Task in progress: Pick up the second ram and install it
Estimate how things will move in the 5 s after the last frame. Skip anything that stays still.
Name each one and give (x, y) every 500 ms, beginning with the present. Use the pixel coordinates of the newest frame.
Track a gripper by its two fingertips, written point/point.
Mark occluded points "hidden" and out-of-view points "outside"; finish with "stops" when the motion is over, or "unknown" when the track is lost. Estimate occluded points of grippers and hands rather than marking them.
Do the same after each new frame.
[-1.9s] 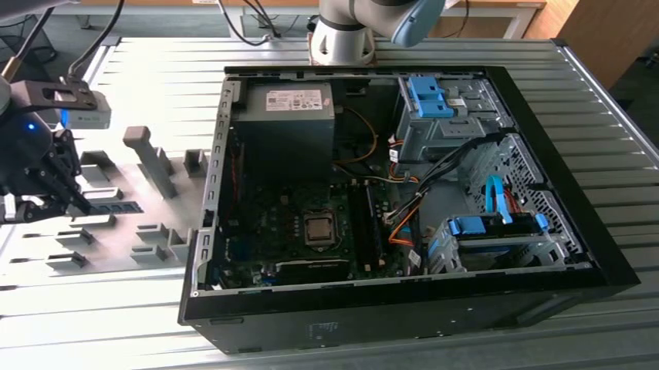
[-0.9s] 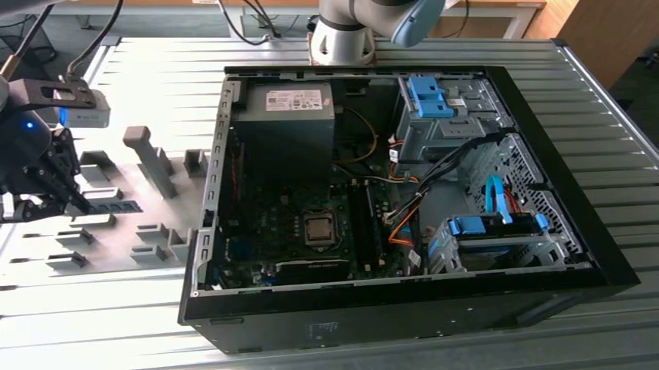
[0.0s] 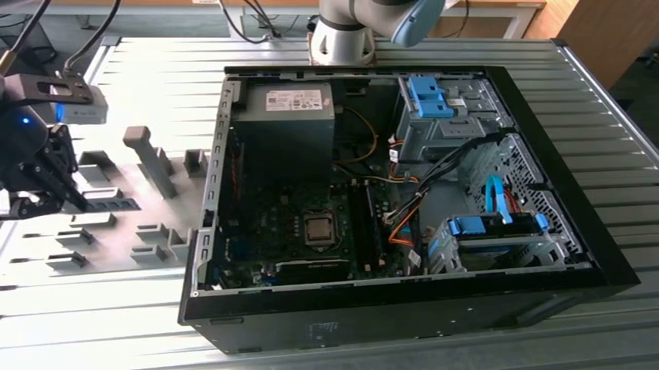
blue-green RAM stick: (83, 207) (82, 205) (81, 204) (80, 203) (78, 201) (77, 200) (76, 199) (74, 198) (73, 196) stops
gripper: (78, 211)/(77, 214) (76, 209)/(75, 212) (74, 208)/(73, 211) (73, 207)/(72, 209) (72, 206)/(71, 209) (72, 205)/(71, 208) (70, 204)/(69, 207) (68, 202)/(67, 205) (66, 200)/(65, 203) stops

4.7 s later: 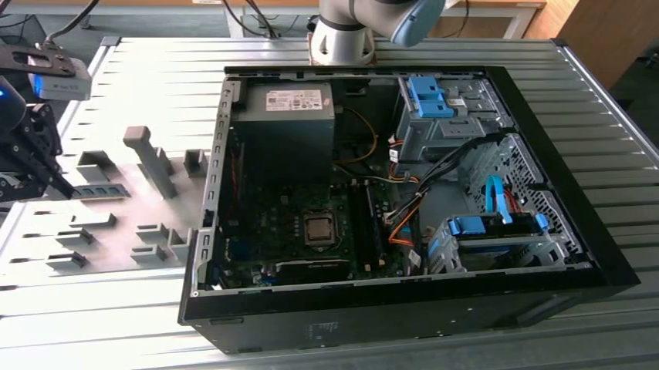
blue-green RAM stick: (70, 193) (68, 192) (67, 190) (65, 188) (63, 187) (62, 186) (60, 185) (59, 183) (58, 182) stops
gripper: (64, 198)/(62, 200) (62, 196)/(61, 199) (61, 194)/(59, 197) (59, 193)/(58, 196) (58, 192)/(57, 195) (57, 191)/(55, 194) (56, 190)/(54, 193) (54, 189)/(53, 192) (53, 188)/(52, 190) stops

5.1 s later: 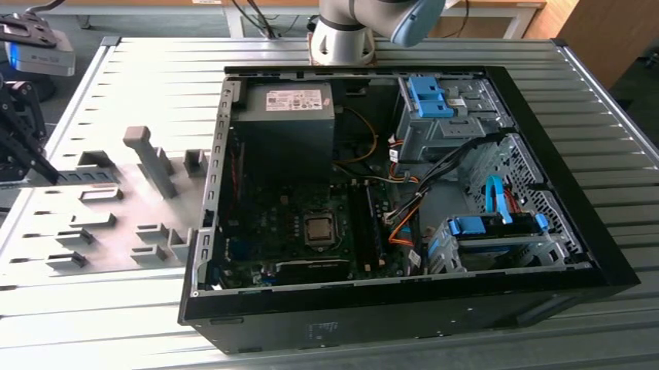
blue-green RAM stick: (54, 178) (51, 176) (49, 174) (47, 172) (45, 170) (42, 168) (40, 166) (38, 163) (35, 160) (32, 157) (29, 154)
gripper: (49, 183)/(48, 187) (47, 181)/(46, 184) (45, 179)/(43, 182) (43, 178)/(42, 181) (41, 176)/(40, 179) (39, 174)/(38, 177) (37, 171)/(35, 175) (34, 169)/(33, 172) (31, 166)/(30, 170) (28, 163)/(27, 166) (25, 160)/(23, 163)

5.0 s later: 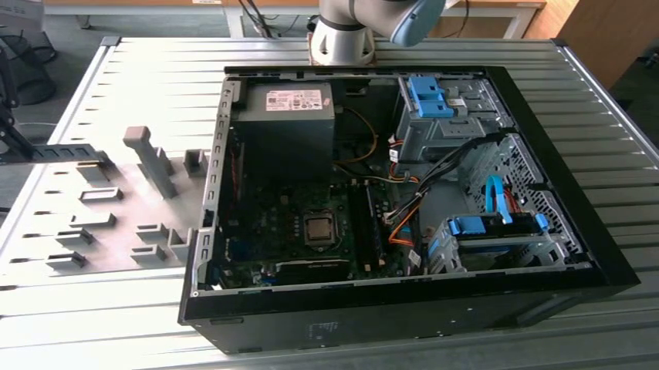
blue-green RAM stick: (29, 154) (25, 152) (22, 149) (19, 145) (16, 141) (12, 137) (8, 132) (6, 127) (4, 122) (2, 117) (0, 113)
gripper: (25, 160)/(23, 163) (22, 157)/(20, 161) (19, 155)/(18, 158) (16, 151)/(14, 155) (13, 149)/(11, 152) (9, 145)/(7, 148) (4, 140)/(2, 143) outside outside outside outside

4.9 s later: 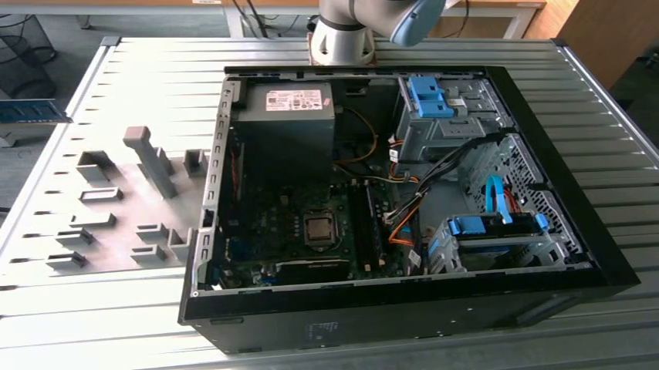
blue-green RAM stick: (0, 113) (0, 112) (0, 111) (0, 111) (0, 110) (0, 110) (2, 110) (5, 110) (8, 110) (13, 110) (17, 110)
gripper: outside outside outside outside outside outside outside (2, 118)/outside (6, 118)/(4, 121) (10, 118)/(8, 121) (13, 118)/(11, 121)

